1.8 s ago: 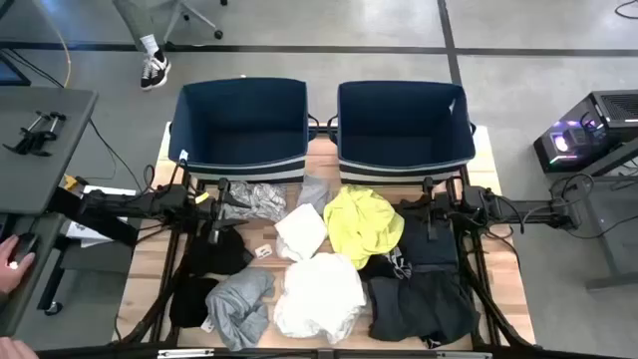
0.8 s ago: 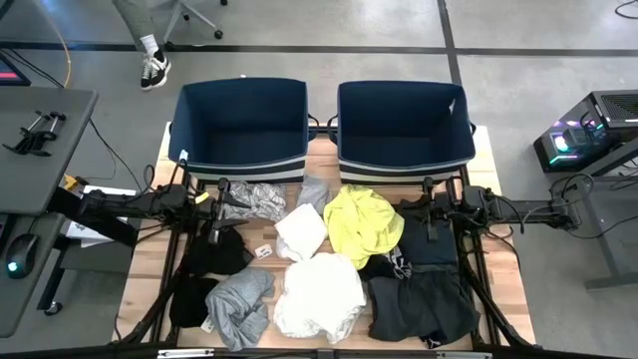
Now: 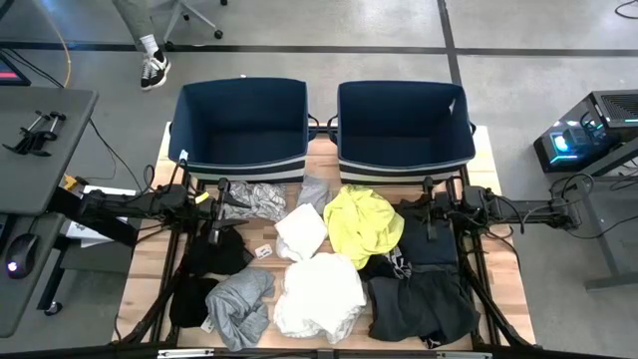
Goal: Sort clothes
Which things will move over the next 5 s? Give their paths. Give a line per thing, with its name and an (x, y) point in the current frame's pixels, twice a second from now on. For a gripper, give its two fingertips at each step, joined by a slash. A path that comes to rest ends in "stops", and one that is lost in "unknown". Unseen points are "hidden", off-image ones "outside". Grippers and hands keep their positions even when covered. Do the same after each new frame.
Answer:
yellow shirt: (363, 224) (363, 224) (363, 224) (363, 224) (362, 224) (359, 221) (357, 212) (398, 102) (399, 136) (394, 147) (395, 145)
robot's left gripper: (251, 210)/(249, 222) (248, 206)/(246, 218) (248, 206)/(246, 218) (248, 206)/(246, 218) (250, 197)/(248, 204) (250, 196)/(247, 204) (250, 195)/(248, 203) (247, 188)/(246, 195) (247, 184)/(246, 192) stops
robot's right gripper: (398, 209)/(398, 207) (418, 191)/(417, 190) (421, 216)/(421, 215) (369, 233)/(373, 222) (353, 226)/(362, 214) (355, 227)/(356, 226) (366, 198)/(366, 198) (424, 85)/(425, 84) (398, 133)/(399, 133) (393, 160)/(399, 156) (394, 118)/(408, 112)

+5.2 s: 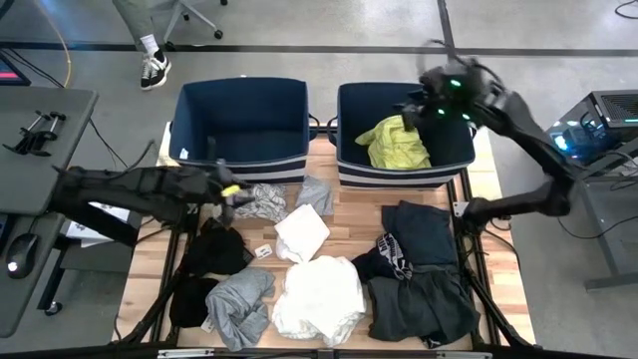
small white garment: (300, 232) (300, 232) (300, 236) (310, 233) (327, 158) (331, 154) (382, 129) (397, 146) (399, 152) stops
robot's left gripper: (255, 188)/(257, 199) (279, 222)/(277, 233) (296, 236)/(292, 248) (303, 231)/(303, 231) (318, 165)/(318, 165) (322, 158)/(323, 160) (309, 156)/(311, 168) (302, 167)/(305, 176) (301, 170)/(304, 179) (302, 164)/(304, 173) (302, 159)/(304, 169)
robot's right gripper: (393, 106)/(406, 97) (391, 129)/(400, 113) (383, 153)/(388, 136) (381, 171)/(382, 153) (334, 185)/(329, 164) (329, 160)/(329, 158) (400, 116)/(400, 116) (400, 155)/(403, 153) (398, 132)/(410, 126) (382, 156)/(389, 143) (385, 259)/(387, 245)

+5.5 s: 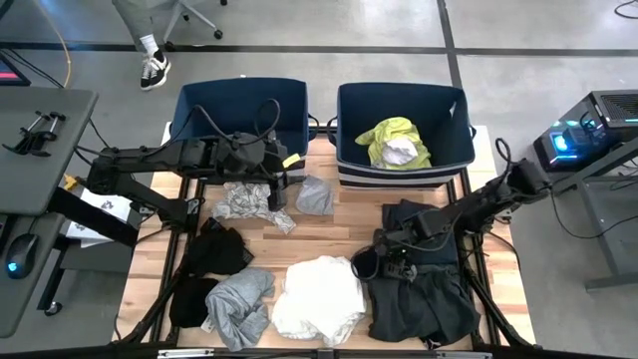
navy underwear with patterned waistband: (383, 260) (357, 228) (326, 180) (327, 169) (315, 159) (277, 92) (250, 131) (247, 150) stops
robot's left gripper: (303, 167)/(305, 177) (313, 178)/(313, 185) (320, 163)/(321, 183) (325, 156)/(328, 178) (327, 164)/(327, 165) (276, 92)/(277, 92) (251, 132)/(251, 132) (245, 163)/(246, 164) (239, 128)/(249, 136) (238, 99)/(245, 110) (254, 110)/(260, 123)
robot's right gripper: (386, 263)/(388, 254) (363, 220)/(363, 219) (326, 166)/(326, 166) (321, 172)/(321, 172) (322, 169)/(322, 163) (352, 125)/(356, 110) (353, 135)/(357, 121) (357, 150)/(362, 137) (357, 145)/(362, 132) (365, 185)/(368, 173) (389, 256)/(393, 245)

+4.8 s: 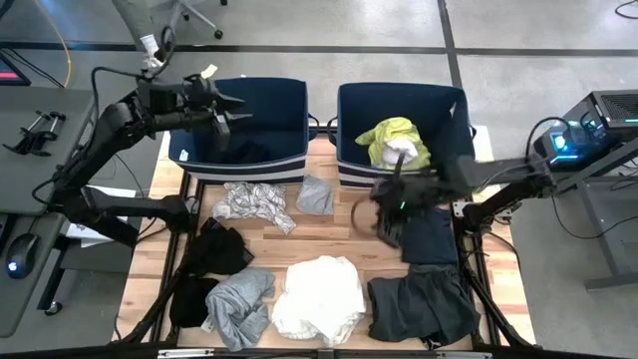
charcoal drawstring shorts: (422, 307) (422, 307) (422, 307) (410, 300) (377, 257) (340, 211) (329, 205) (329, 210) (328, 182) (287, 89) (259, 121)
robot's left gripper: (245, 103)/(251, 115) (261, 118)/(266, 131) (264, 123)/(268, 136) (265, 124)/(269, 137) (283, 125)/(284, 140) (325, 143)/(322, 164) (336, 171)/(330, 197) (331, 190)/(328, 199) (322, 163)/(322, 163) (263, 78)/(264, 79) (241, 126)/(241, 126)
robot's right gripper: (373, 227)/(377, 216) (395, 297)/(395, 281) (426, 311)/(421, 293) (412, 294)/(412, 293) (385, 250)/(385, 249) (349, 187)/(349, 187) (333, 188)/(333, 188) (333, 189)/(333, 188) (358, 148)/(359, 133) (389, 129)/(394, 114) (377, 144)/(382, 131)

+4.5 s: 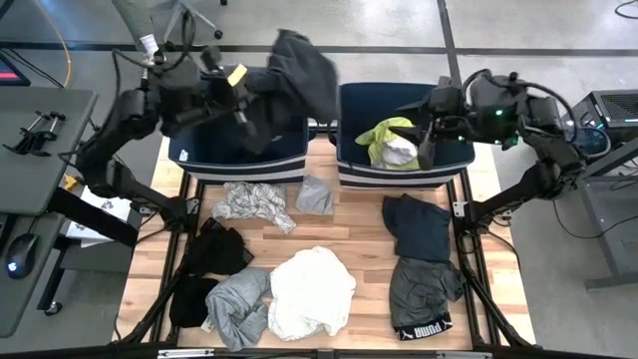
charcoal drawstring shorts: (287, 89) (259, 121) (236, 148) stops
large white shirt: (311, 293) (311, 293) (311, 293) (311, 293) (313, 290) (323, 276) (332, 262) (341, 235) (347, 158) (373, 152) (399, 146)
robot's left gripper: (263, 78)/(264, 79) (241, 126)/(241, 126) (248, 144)/(248, 145) (250, 132)/(256, 146) (247, 128)/(255, 144) (242, 141)/(248, 159) (250, 139)/(255, 158) (276, 134)/(277, 158) (292, 120)/(297, 145) (289, 113)/(297, 137) (288, 112)/(296, 136)
robot's right gripper: (389, 129)/(394, 114) (377, 144)/(382, 131) (355, 192)/(360, 181) (345, 214)/(345, 202) (328, 272)/(323, 256) (319, 297)/(310, 278) (329, 277)/(329, 275) (339, 223)/(339, 223) (377, 127)/(377, 127) (440, 64)/(440, 63) (396, 130)/(396, 130)

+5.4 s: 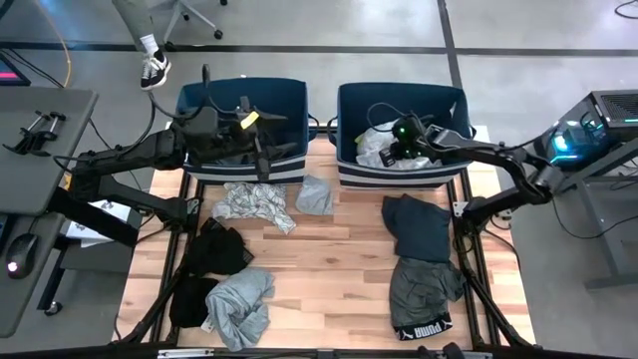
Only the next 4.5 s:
grey Puma boxers: (425, 298) (425, 298) (425, 298) (425, 298) (420, 297) (395, 283) (359, 230) (323, 177) (302, 151) (280, 125)
folded navy garment: (418, 227) (418, 227) (418, 227) (418, 227) (417, 227) (412, 225) (406, 229) (401, 232) stops
robot's left gripper: (288, 119)/(296, 142) (288, 121)/(296, 143) (287, 118)/(295, 140) (287, 116)/(295, 138) (288, 118)/(296, 141) (305, 141)/(307, 166) (319, 145)/(319, 172) (337, 154)/(338, 178) (335, 183)/(335, 185) (297, 136)/(297, 136)
robot's right gripper: (394, 153)/(396, 151) (384, 113)/(395, 105) (373, 158)/(378, 145) (406, 275)/(413, 265) (419, 284)/(432, 279) (389, 276)/(390, 276) (340, 193)/(340, 193) (332, 164)/(332, 164) (333, 167)/(333, 166) (357, 130)/(357, 125)

